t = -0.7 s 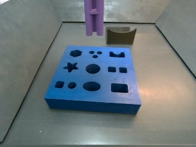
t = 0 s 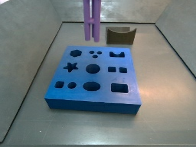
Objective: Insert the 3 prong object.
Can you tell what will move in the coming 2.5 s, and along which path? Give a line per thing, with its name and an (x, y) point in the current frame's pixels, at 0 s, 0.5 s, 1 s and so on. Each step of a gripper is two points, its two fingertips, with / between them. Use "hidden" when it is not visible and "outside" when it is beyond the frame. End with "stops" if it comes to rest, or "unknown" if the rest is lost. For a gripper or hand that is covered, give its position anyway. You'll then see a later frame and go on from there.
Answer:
purple three-prong peg: (92, 10) (92, 20) (93, 27) (96, 28) (96, 27) (96, 37)
robot gripper: outside (104, 11)/(82, 8) (100, 22)/(87, 17) (98, 25)/(93, 18) (99, 24)/(94, 17) (99, 34)/(94, 27)

